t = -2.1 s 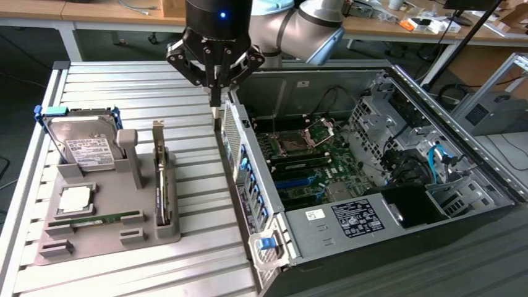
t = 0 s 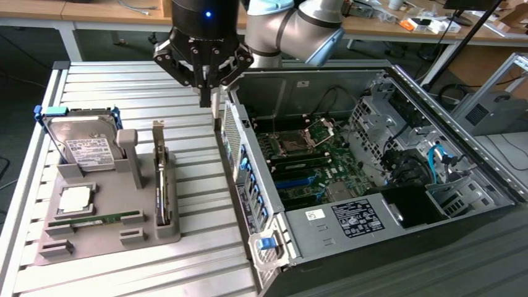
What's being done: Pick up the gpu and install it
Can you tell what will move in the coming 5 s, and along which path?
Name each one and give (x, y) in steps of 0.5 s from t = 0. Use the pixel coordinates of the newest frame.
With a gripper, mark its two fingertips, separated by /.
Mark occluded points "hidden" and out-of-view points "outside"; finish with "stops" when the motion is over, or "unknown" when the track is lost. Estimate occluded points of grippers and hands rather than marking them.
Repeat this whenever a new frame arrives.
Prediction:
black two-finger gripper: (203, 106)/(208, 106) (200, 106)/(205, 106) (198, 107)/(203, 107) (196, 107)/(201, 107) (194, 107)/(199, 107) (192, 107)/(201, 107) (189, 107)/(203, 107) (187, 107)/(206, 107) (184, 107)/(209, 106) stops

